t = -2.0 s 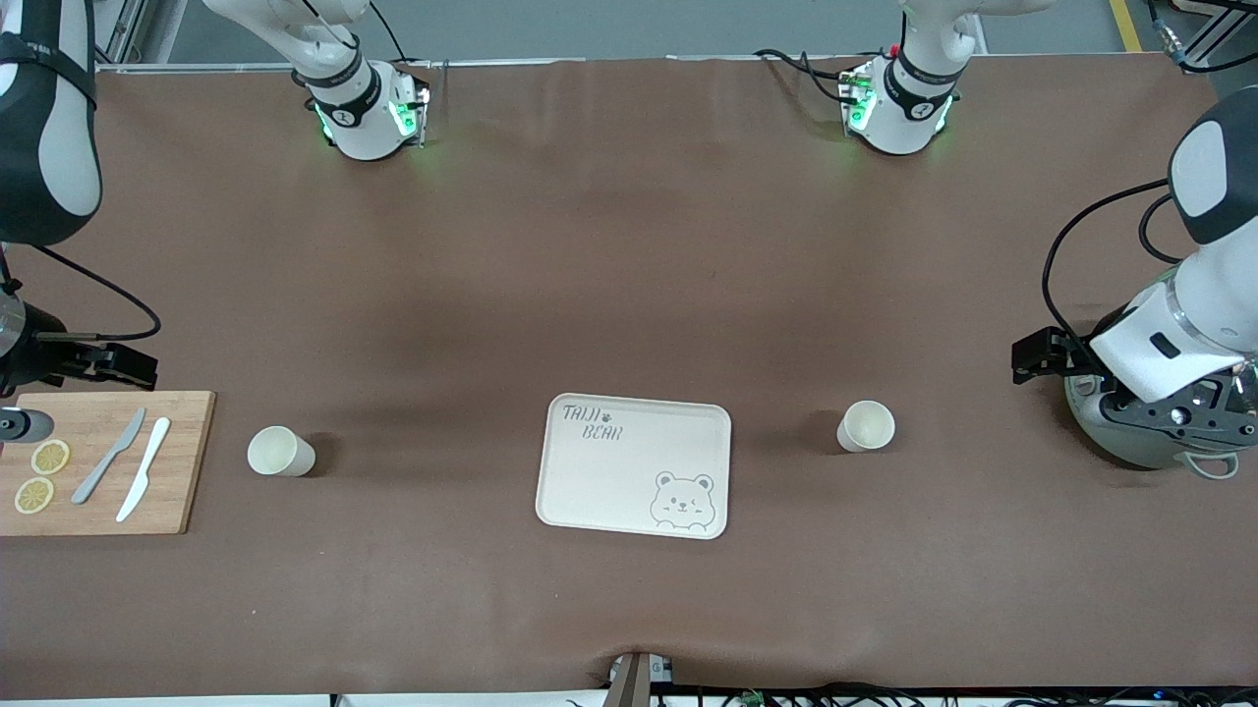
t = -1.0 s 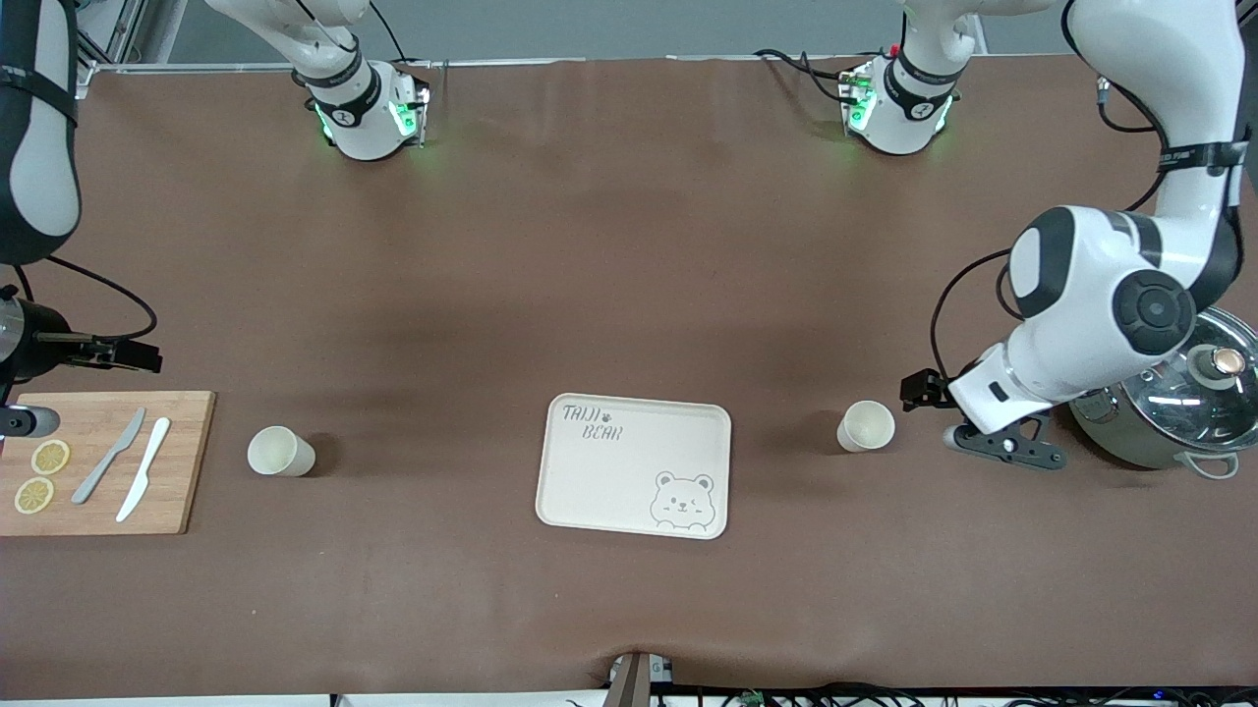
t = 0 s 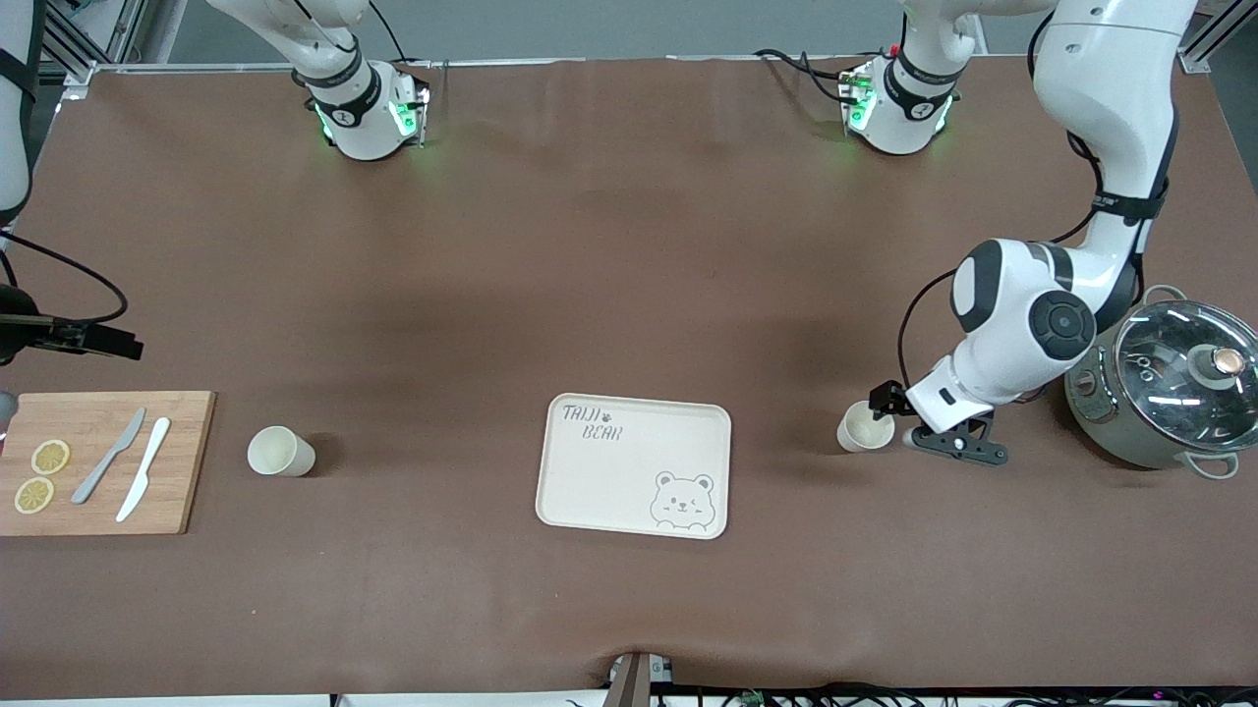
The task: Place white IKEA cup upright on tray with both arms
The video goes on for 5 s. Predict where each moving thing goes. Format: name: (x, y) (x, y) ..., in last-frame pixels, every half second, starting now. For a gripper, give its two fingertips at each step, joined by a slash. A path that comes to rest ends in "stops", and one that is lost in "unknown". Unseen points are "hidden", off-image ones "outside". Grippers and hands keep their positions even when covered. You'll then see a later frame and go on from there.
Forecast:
white cup: (865, 426) (865, 426) (865, 426) (865, 426) (838, 441) (794, 463) (750, 459) (706, 455) (681, 454) stops
robot's left gripper: (877, 416)/(932, 428) (858, 424)/(911, 438) (858, 427)/(911, 440) (860, 433)/(894, 439) (866, 454)/(868, 454) (809, 468)/(811, 467) (757, 467)/(759, 467) (714, 457)/(716, 456) (692, 458)/(694, 458) (681, 460)/(708, 457) (677, 459)/(730, 452)
robot's right gripper: (64, 343)/(138, 351) (25, 383)/(104, 392) (30, 392)/(110, 400) (58, 406)/(134, 413) (75, 410)/(149, 416) (85, 430)/(157, 436) (97, 479)/(163, 485) (182, 475)/(241, 477) (201, 467)/(257, 466) (215, 461)/(270, 459) (220, 460)/(274, 456)

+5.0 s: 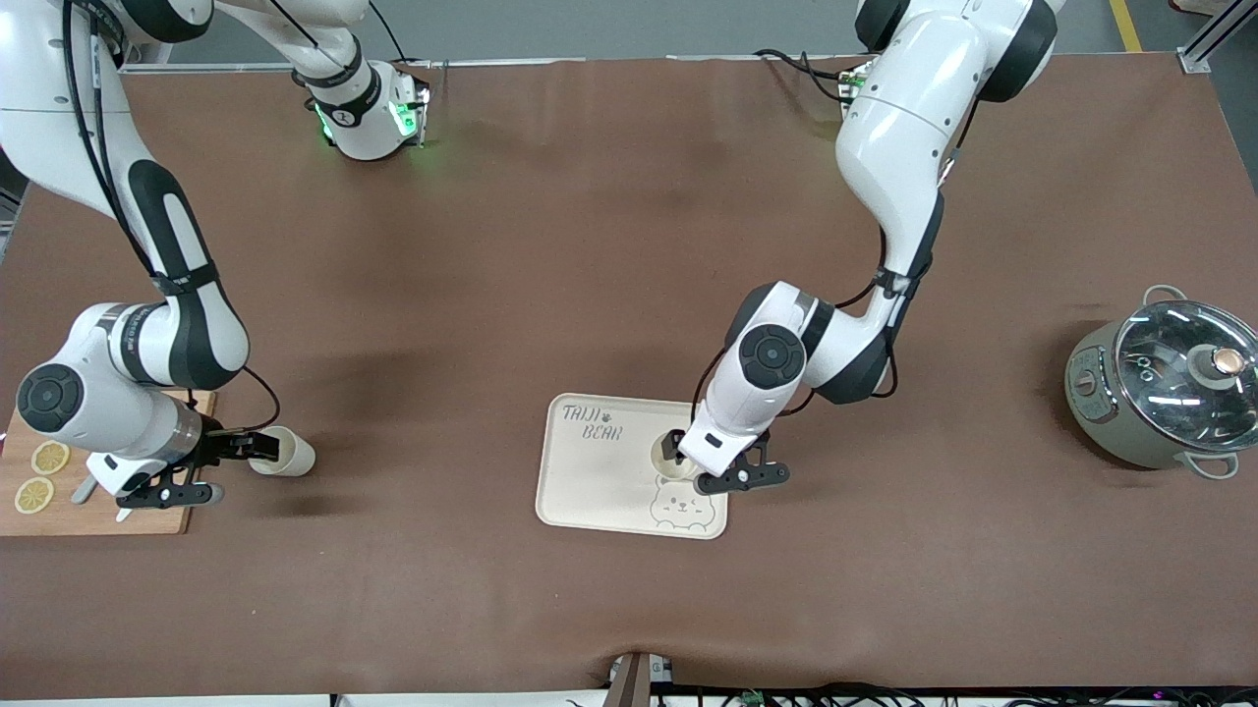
white cup: (281, 452) (281, 452) (281, 452) (281, 452) (298, 459) (320, 468) (402, 476) (498, 486) (548, 473) (564, 464) (566, 465)
robot's left gripper: (677, 458)/(731, 451) (724, 468)/(782, 459) (810, 485)/(871, 480) (953, 487)/(1020, 487) (993, 447)/(1065, 448) (1028, 401)/(1104, 403) (1035, 367)/(1114, 375) (1028, 339)/(1110, 350) (990, 323)/(1070, 338) stops
robot's right gripper: (220, 460)/(274, 456) (223, 461)/(276, 457) (229, 462)/(282, 458) (244, 463)/(278, 460) (263, 464)/(265, 464) (269, 467)/(272, 467) (387, 467)/(390, 468) (486, 478)/(488, 479) (535, 466)/(537, 467) (553, 457)/(555, 458) (551, 457)/(557, 461)

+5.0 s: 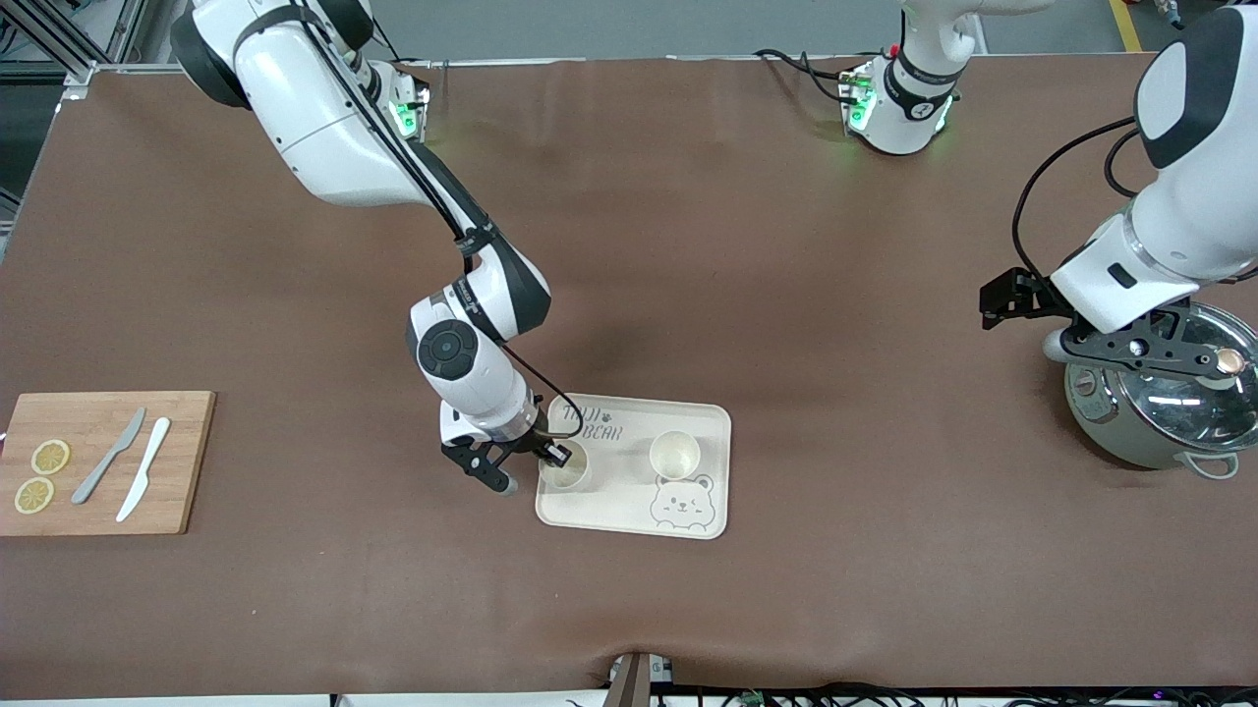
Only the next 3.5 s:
robot's left gripper: (987, 324)/(1066, 337) (977, 335)/(1054, 349) (975, 335)/(1053, 350) (976, 337)/(1054, 351) (978, 344)/(1056, 358) stops
robot's right gripper: (552, 458)/(556, 460) (538, 449)/(571, 470) (503, 413)/(552, 442) (328, 248)/(399, 270) (116, 218)/(193, 225) (76, 233)/(152, 238) (69, 236)/(145, 241) (43, 245)/(120, 253)

